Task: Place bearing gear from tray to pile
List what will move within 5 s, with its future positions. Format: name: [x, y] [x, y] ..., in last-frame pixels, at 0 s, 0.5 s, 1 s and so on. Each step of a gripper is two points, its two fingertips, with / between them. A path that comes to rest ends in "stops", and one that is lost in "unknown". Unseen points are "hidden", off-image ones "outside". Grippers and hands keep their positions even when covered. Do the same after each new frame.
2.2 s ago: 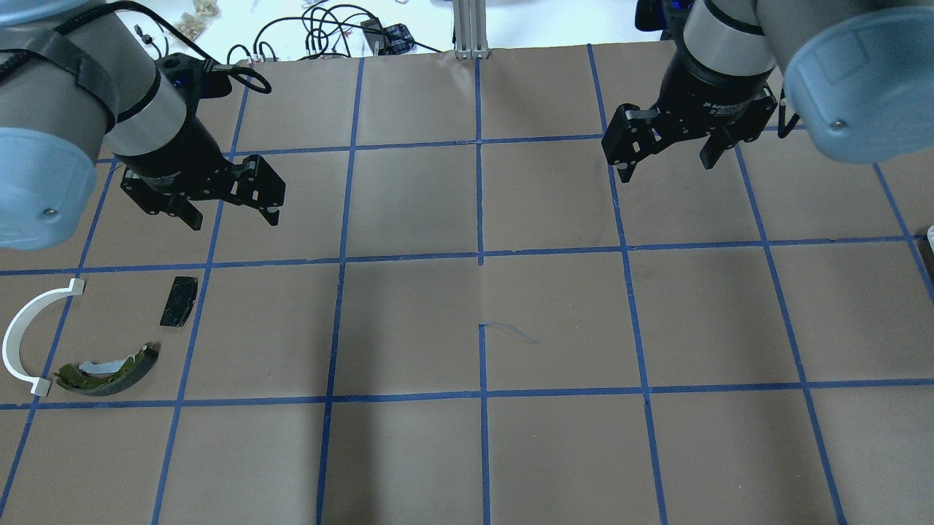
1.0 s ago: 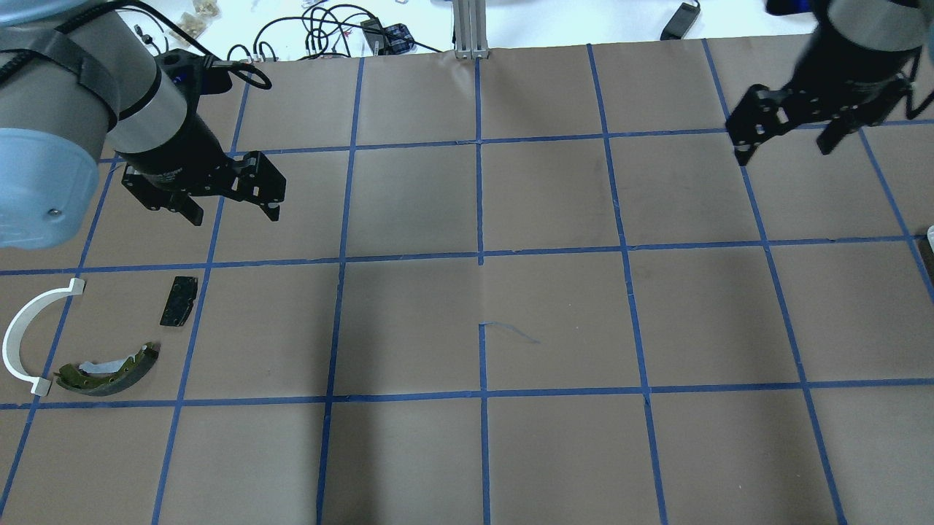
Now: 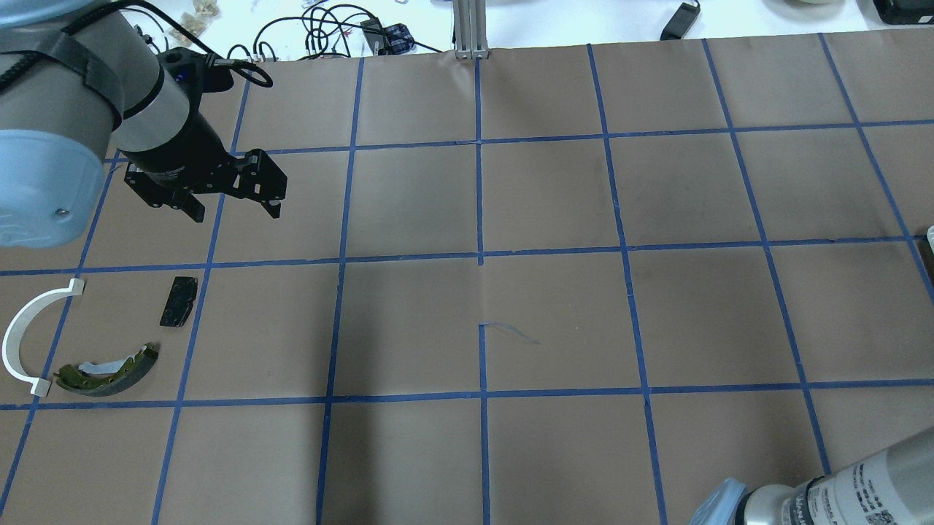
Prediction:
small black bearing gear: hidden hidden hidden hidden hidden hidden hidden [592, 186] [530, 227] [467, 267] [436, 287]
robot's right gripper: outside outside outside outside outside outside [795, 143]/[812, 140] [552, 207]/[567, 203] [456, 278]/[470, 275] [440, 277]/[464, 273] [576, 200]/[631, 185]

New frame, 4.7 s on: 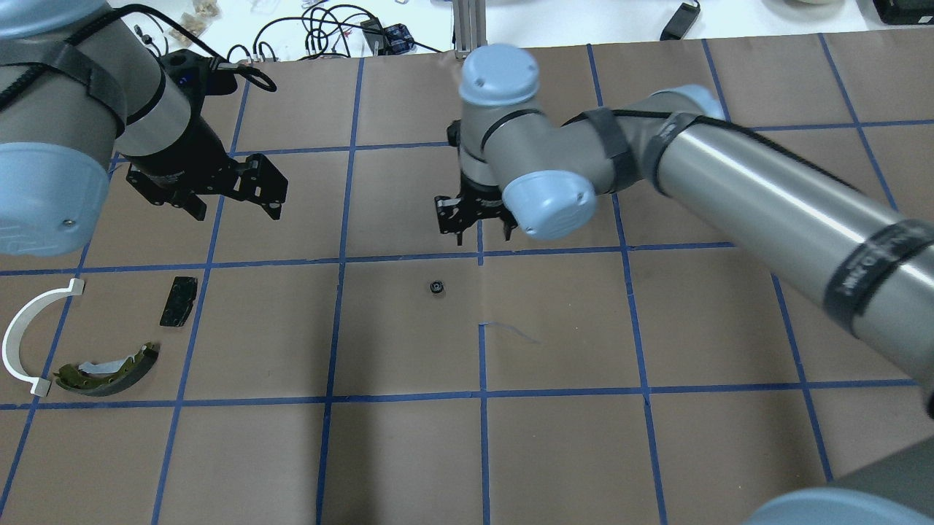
small black bearing gear: [436, 287] [436, 287] [436, 287] [436, 287] [436, 287] [436, 287] [436, 287] [413, 265] [330, 243] [198, 237] [147, 256]
robot's left gripper: [207, 214]/[276, 213] [224, 224]/[290, 221] [304, 235]/[365, 233] [372, 249]/[427, 251] [400, 265]/[451, 270] [414, 277]/[455, 282] [426, 282]/[445, 285] [421, 269]/[434, 271] [324, 220]/[337, 221] [188, 227]/[202, 228] [123, 255]/[135, 256]
robot's right gripper: [472, 244]/[514, 238] [706, 177]/[757, 155] [926, 210]/outside outside outside outside outside outside outside outside [908, 240]/[914, 227]

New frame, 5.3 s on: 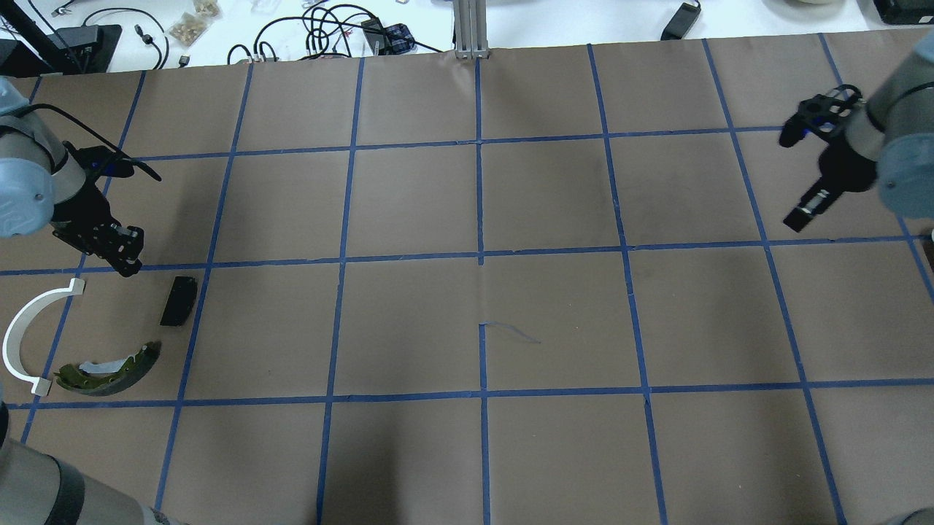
small black bearing gear: [128, 271] [133, 286] [136, 301] [139, 303] stops
small black bearing gear: [792, 223] hidden hidden hidden [371, 289] [363, 285] [359, 284] [358, 283] [358, 283] [358, 283] [350, 276]
robot's left gripper: [124, 267]/[136, 268] [126, 288]/[138, 290] [131, 298]/[143, 299] [132, 300]/[145, 301] [117, 284]/[157, 288] [167, 232]/[219, 234] [251, 206]/[306, 200] [295, 234]/[345, 214] [327, 276]/[374, 253] [338, 285]/[377, 265] [356, 282]/[366, 277]
robot's right gripper: [802, 222]/[812, 211] [614, 244]/[629, 239] [471, 291]/[487, 291] [415, 307]/[434, 310] [419, 276]/[471, 278] [538, 213]/[598, 202] [606, 137]/[682, 130] [615, 119]/[697, 112] [625, 118]/[708, 107] [622, 148]/[700, 139] [643, 154]/[722, 141]

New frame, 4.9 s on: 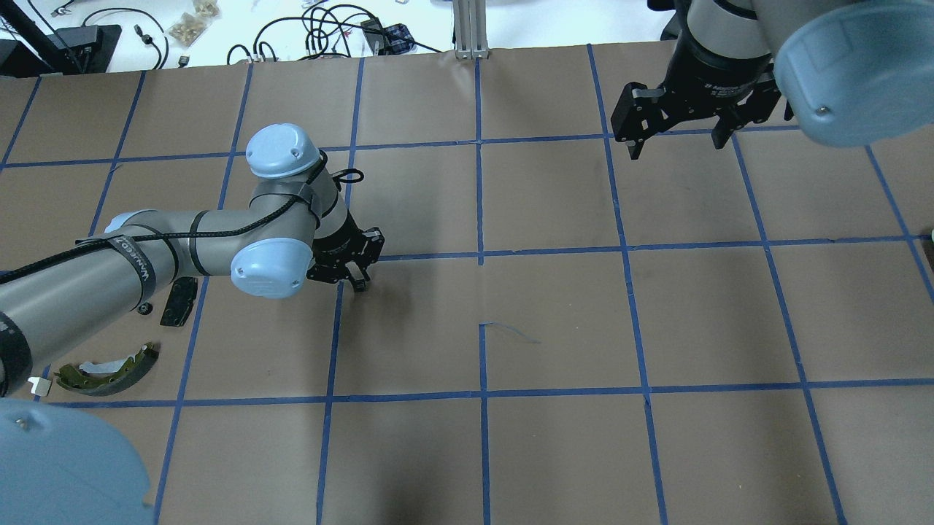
small black bearing gear: [358, 283] [327, 253] [272, 223] [166, 222] [100, 257] [103, 289] [111, 297] [118, 303] [125, 308] [130, 313] [131, 316]
robot's left gripper: [354, 282]/[367, 276] [349, 267]/[355, 264] [274, 211]/[282, 210] [155, 208]/[163, 208] [92, 253]/[98, 254] [111, 285]/[117, 285] [119, 292]/[125, 292] [124, 295]/[130, 296] [128, 298]/[134, 299] [125, 299]/[140, 300] [98, 282]/[136, 285]
robot's right gripper: [636, 154]/[714, 142] [649, 152]/[728, 139] [646, 150]/[725, 137] [648, 149]/[727, 136] [648, 147]/[726, 135] [648, 147]/[727, 134] [648, 147]/[727, 134] [650, 149]/[729, 136] [651, 165]/[730, 153] [650, 159]/[729, 146] [651, 158]/[730, 145]

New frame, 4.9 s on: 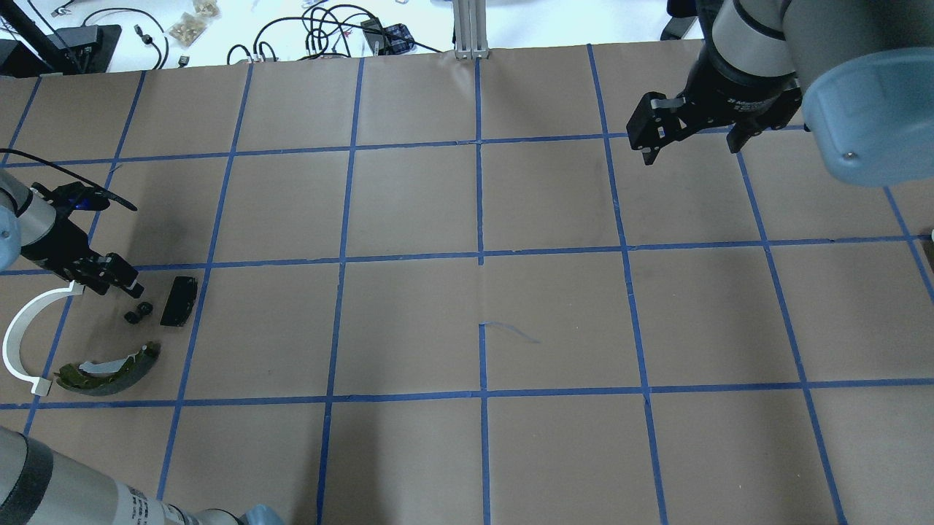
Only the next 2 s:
robot's left gripper: [108, 290]/[139, 292] [82, 253]/[128, 253] [112, 209]/[167, 204] [198, 185]/[261, 185] [201, 200]/[272, 200]

